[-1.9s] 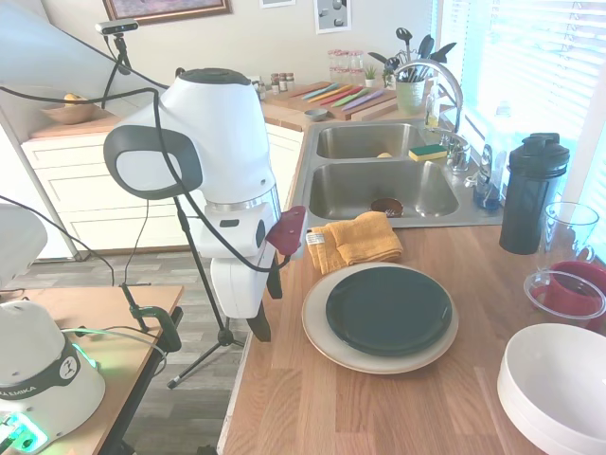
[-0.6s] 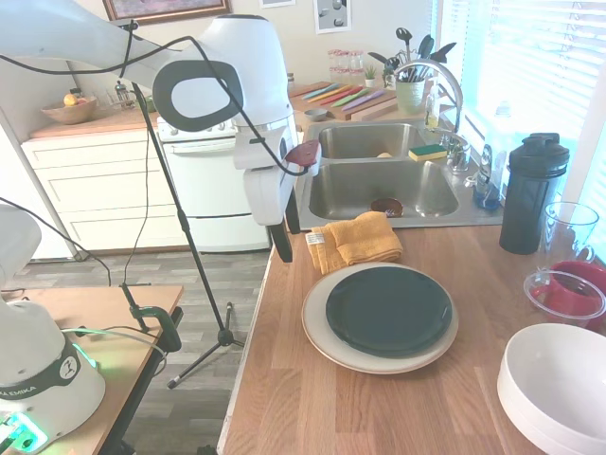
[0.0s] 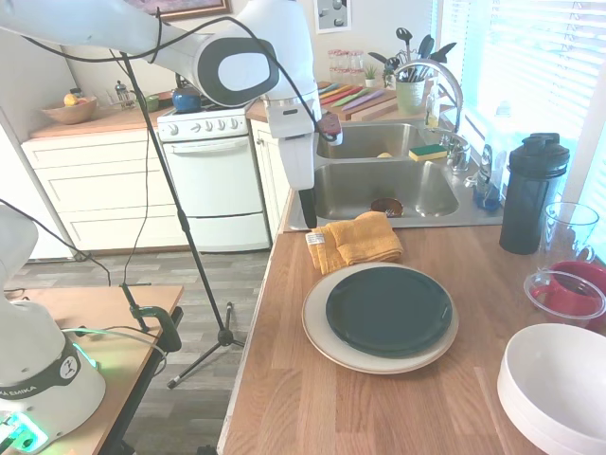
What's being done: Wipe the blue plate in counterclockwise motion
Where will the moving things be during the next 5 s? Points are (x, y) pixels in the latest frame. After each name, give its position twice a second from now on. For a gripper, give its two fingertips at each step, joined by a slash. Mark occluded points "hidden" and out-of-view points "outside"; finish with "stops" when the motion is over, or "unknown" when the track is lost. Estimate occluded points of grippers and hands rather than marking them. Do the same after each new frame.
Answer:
orange folded towel: (354, 242) (354, 242) (354, 242) (354, 242) (354, 242) (354, 241) (352, 240) (347, 236) (341, 227) (350, 236) (367, 266)
gripper: (313, 224)/(314, 203) (326, 216)/(323, 198) (340, 228)/(335, 210) (353, 241)/(347, 223) (354, 245)/(349, 227) (355, 240)/(351, 228) (354, 235)/(352, 229) (345, 229)/(345, 228) (341, 216)/(341, 215) (351, 225)/(351, 224) (367, 256)/(367, 255)

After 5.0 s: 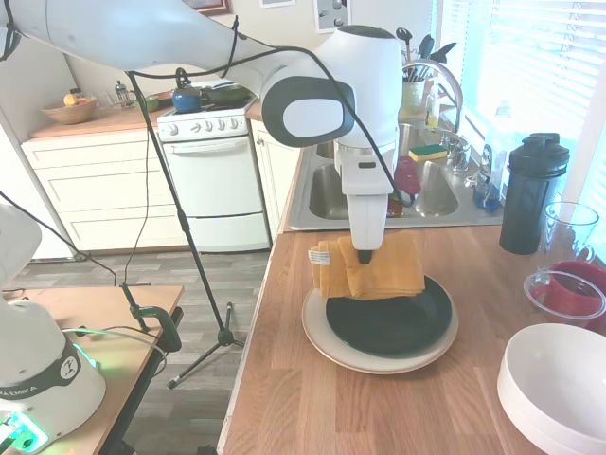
orange folded towel: (367, 266) (380, 295) (392, 299) (391, 278) (362, 288) (363, 308) (386, 304) (382, 283) (355, 290) (355, 310) (377, 314)
gripper: (367, 256)/(367, 255) (379, 284)/(379, 282) (390, 290)/(390, 288) (388, 268)/(388, 267) (358, 279)/(358, 278) (357, 305)/(358, 303) (385, 302)/(385, 301) (379, 268)/(379, 267) (351, 280)/(351, 278) (350, 308)/(350, 306) (377, 310)/(377, 308)

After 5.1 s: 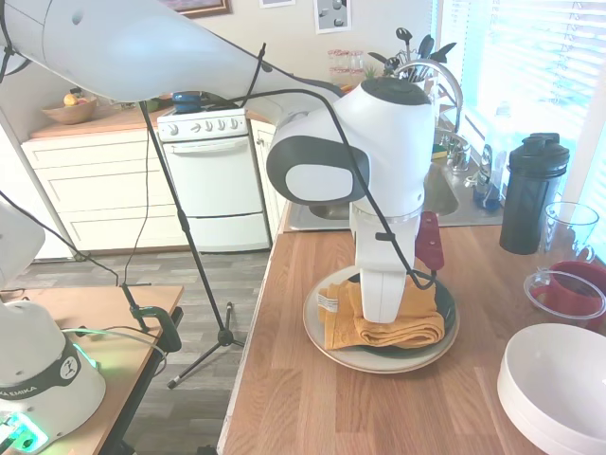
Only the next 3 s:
orange folded towel: (382, 314) (385, 328) (382, 369) (378, 410) (384, 417) (383, 418) (379, 421)
gripper: (378, 308)/(378, 306) (381, 316)/(382, 313) (378, 355)/(379, 352) (376, 428)/(377, 425) (382, 420)/(383, 417) (380, 422)/(382, 412) (374, 450)/(384, 406)

